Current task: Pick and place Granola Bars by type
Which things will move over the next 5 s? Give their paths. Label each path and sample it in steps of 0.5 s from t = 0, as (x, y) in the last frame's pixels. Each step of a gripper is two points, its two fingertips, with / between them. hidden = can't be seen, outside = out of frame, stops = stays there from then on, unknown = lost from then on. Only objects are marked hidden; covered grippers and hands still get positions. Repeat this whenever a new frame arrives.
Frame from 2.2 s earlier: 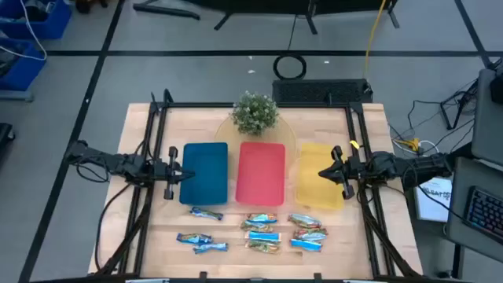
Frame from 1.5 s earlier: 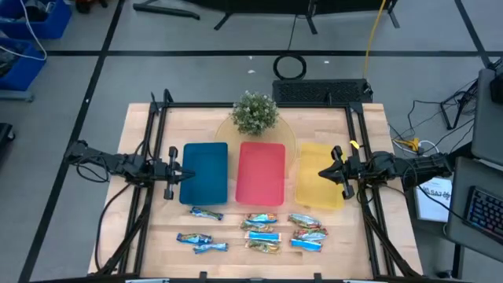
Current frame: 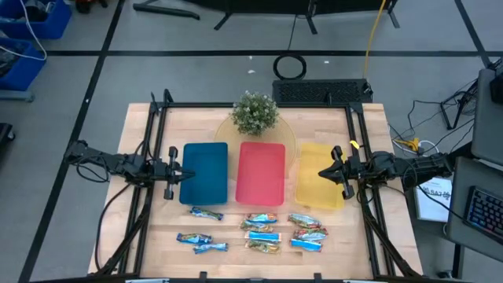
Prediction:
robot's right gripper: (318, 174)/(318, 174) (318, 174)/(318, 174) (318, 174)/(318, 174) (318, 174)/(318, 174) (318, 174)/(318, 174) (318, 174)/(318, 174) (318, 174)/(318, 174) (318, 174)/(318, 174) (319, 173)/(319, 173) (321, 168)/(321, 168) (321, 147)/(321, 147)

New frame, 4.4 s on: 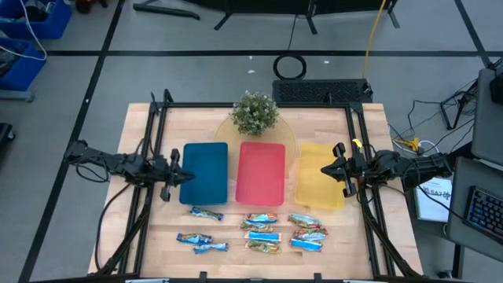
robot's left gripper: (196, 176)/(196, 178) (195, 173)/(194, 175) (214, 176)/(214, 178) (217, 216)/(214, 228) (219, 216)/(218, 229) (214, 210)/(212, 222) (214, 211)/(212, 223) (216, 212)/(214, 223) (219, 209)/(216, 221) (216, 208)/(214, 220) (214, 210)/(212, 221)
robot's right gripper: (320, 170)/(320, 170) (322, 147)/(322, 147) (323, 145)/(323, 145) (325, 144)/(325, 144) (324, 150)/(324, 150) stops

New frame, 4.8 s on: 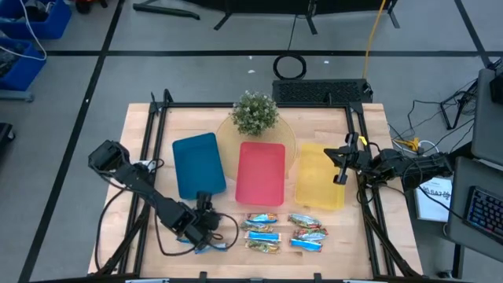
dark blue patterned granola bar: hidden hidden hidden (207, 213) (207, 213) (207, 213) hidden hidden hidden (191, 169) hidden
robot's left gripper: (215, 208)/(213, 220) (215, 209)/(213, 220) (215, 208)/(213, 220) (216, 209)/(213, 220) (214, 212)/(211, 223) (210, 212)/(207, 223) (209, 213)/(206, 224) (209, 218)/(208, 222) (211, 214)/(211, 216) (200, 176)/(200, 177) (189, 170)/(190, 172)

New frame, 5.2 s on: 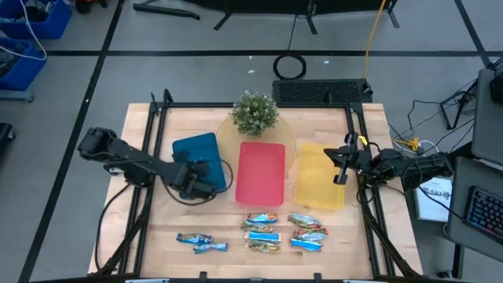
robot's left gripper: (193, 167)/(193, 168) (205, 166)/(205, 167) (202, 163)/(203, 175) (209, 175)/(212, 185) (207, 182)/(209, 196) (207, 183)/(209, 196) (205, 193)/(205, 197) (203, 201)/(202, 203) (205, 200)/(205, 205) (214, 194)/(209, 206) (216, 183)/(216, 183)

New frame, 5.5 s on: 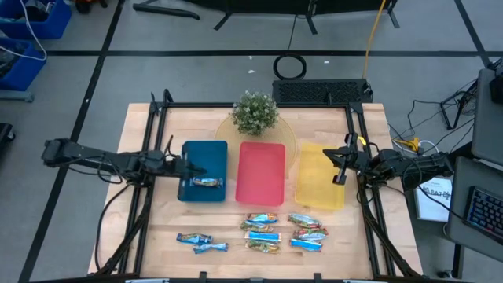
robot's right gripper: (322, 151)/(322, 151) (322, 152)/(322, 152) (321, 152)/(321, 152) (321, 152)/(321, 152) (321, 152)/(321, 152) (320, 162)/(320, 162) (308, 161)/(308, 161) (287, 205)/(287, 204) (282, 252)/(282, 249) (307, 257)/(309, 248) (308, 248)/(310, 238)

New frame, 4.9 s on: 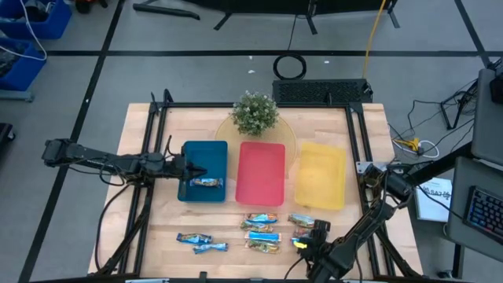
bright blue granola bar: (306, 244) (306, 245) (305, 247) (303, 249) (298, 239) hidden hidden hidden (323, 189) stops
robot's right gripper: (309, 247)/(311, 236) (308, 248)/(309, 244) (307, 249)/(307, 248) (306, 252)/(306, 251) (303, 237)/(303, 235) (321, 182)/(321, 181) (323, 188)/(323, 187) (324, 190)/(325, 186) (324, 181)/(325, 176) (311, 185)/(311, 184) (307, 177)/(307, 177)

